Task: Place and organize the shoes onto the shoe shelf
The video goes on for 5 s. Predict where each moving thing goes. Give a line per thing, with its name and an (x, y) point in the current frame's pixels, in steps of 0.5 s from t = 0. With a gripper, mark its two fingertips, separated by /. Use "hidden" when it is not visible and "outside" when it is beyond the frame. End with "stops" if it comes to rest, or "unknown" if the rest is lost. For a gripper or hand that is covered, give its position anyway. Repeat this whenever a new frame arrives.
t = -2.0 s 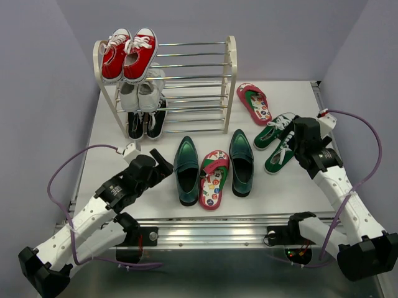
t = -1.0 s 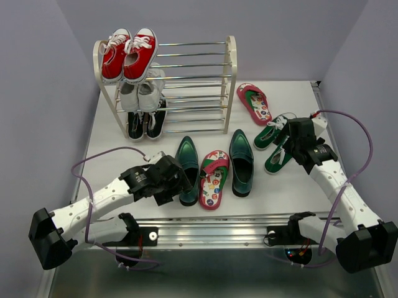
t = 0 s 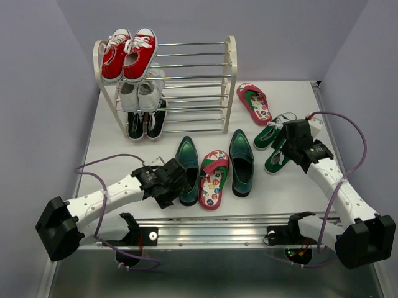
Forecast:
green leather loafer: (187, 171) (187, 169) (191, 166) (190, 152) (189, 137) (189, 129) (189, 128) (186, 135) (181, 144) stops
robot's left gripper: (172, 203)/(188, 191) (177, 200)/(181, 198) (178, 194)/(181, 192) (177, 177)/(180, 176) (175, 161)/(177, 160) (176, 154)/(178, 153) (176, 154)/(177, 153) (175, 160)/(176, 159) (167, 173)/(169, 173) (169, 173)/(170, 172) (170, 169)/(172, 169)
robot's right gripper: (279, 144)/(298, 155) (278, 145)/(297, 155) (276, 146)/(296, 156) (275, 146)/(295, 156) (275, 146)/(295, 156) (275, 147)/(295, 157) (264, 143)/(284, 150) (241, 136)/(261, 136) (237, 127)/(256, 126) (227, 98)/(243, 95) (229, 86)/(233, 86)

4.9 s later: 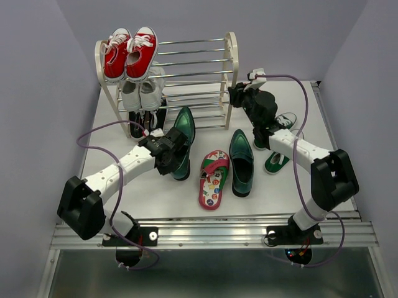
green leather loafer: (183, 143) (184, 140) (180, 135) (184, 122) (179, 116) (179, 118) stops
robot's left gripper: (170, 171)/(171, 170) (172, 167)/(173, 166) (169, 160)/(170, 160) (172, 146)/(174, 145) (169, 140)/(170, 139) (170, 137)/(171, 137) (166, 135)/(174, 131) (164, 136)/(179, 129) (163, 149)/(177, 141) (174, 143)/(176, 141) (174, 142)/(175, 141)
robot's right gripper: (229, 86)/(234, 85) (229, 88)/(232, 87) (229, 91)/(232, 90) (229, 92)/(233, 91) stops

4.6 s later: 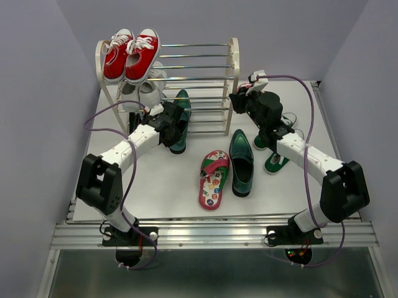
robot's left gripper: (174, 142)/(176, 142) (174, 142)/(175, 141) (173, 128)/(175, 127) (172, 138)/(173, 137) (172, 133)/(173, 133) (176, 121)/(177, 121) (176, 124)/(176, 124) (170, 132)/(183, 122) (170, 146)/(188, 136) (168, 149)/(187, 144) (171, 144)/(190, 142)
robot's right gripper: (228, 95)/(232, 93) (228, 95)/(232, 93) (229, 95)/(232, 93) (229, 94)/(232, 93) (229, 95)/(232, 93) (229, 95)/(232, 93) (228, 95)/(232, 93) (228, 95)/(232, 93) (222, 103)/(238, 97) (223, 105)/(242, 98) (221, 108)/(240, 100)

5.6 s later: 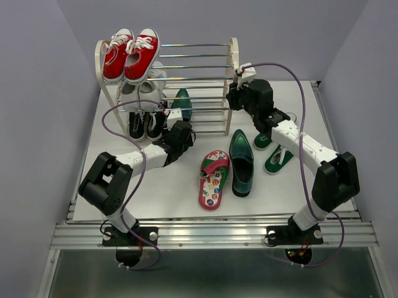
green leather loafer: (181, 120) (181, 119) (181, 119) (182, 118) (181, 118) (180, 117) (181, 117) (181, 116) (180, 114) (179, 111) (181, 109)
robot's left gripper: (174, 139)/(187, 138) (174, 138)/(186, 137) (172, 131)/(184, 129) (173, 132)/(184, 130) (173, 131)/(183, 127) (170, 135)/(182, 131) (169, 136)/(188, 130) (179, 130)/(179, 130) (176, 130)/(177, 130) (176, 123)/(177, 123) (178, 120)/(179, 120)

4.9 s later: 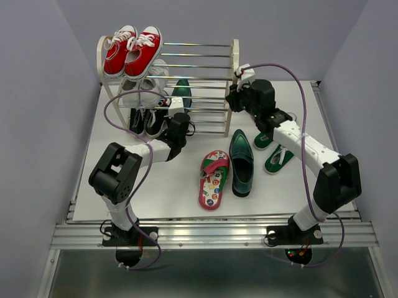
green leather loafer: (241, 163) (241, 163) (241, 163) (241, 163) (241, 163) (241, 163) (239, 162) (229, 156) (219, 148) (209, 139) (207, 134)
robot's left gripper: (177, 121)/(179, 120) (171, 119)/(187, 117) (169, 119)/(188, 116) (166, 133)/(186, 129) (152, 150)/(172, 143) (153, 153)/(173, 147) (152, 153)/(172, 147) (153, 153)/(172, 147) (151, 152)/(170, 145) (147, 152)/(166, 145) (144, 152)/(163, 143)
robot's right gripper: (224, 98)/(228, 96) (225, 98)/(228, 96) (218, 105)/(236, 97) (233, 105)/(254, 102) (243, 162)/(264, 163) (244, 181)/(261, 184) (253, 181)/(253, 181) (250, 171)/(250, 171) (241, 171)/(241, 171) (227, 152)/(227, 153) (224, 148)/(225, 148)

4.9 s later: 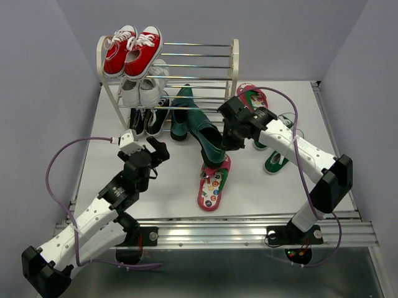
green leather loafer: (206, 135) (210, 132) (209, 128) (211, 127) (210, 120) (209, 114) (208, 111) (205, 111) stops
robot's right gripper: (224, 148)/(224, 148) (227, 146)/(227, 147) (225, 142)/(226, 142) (226, 142)/(226, 142) (222, 137)/(222, 137) (219, 132)/(219, 132) (218, 128)/(219, 128) (216, 122)/(217, 123) (214, 121)/(215, 122) (215, 119)/(216, 120) (209, 112)/(217, 121)

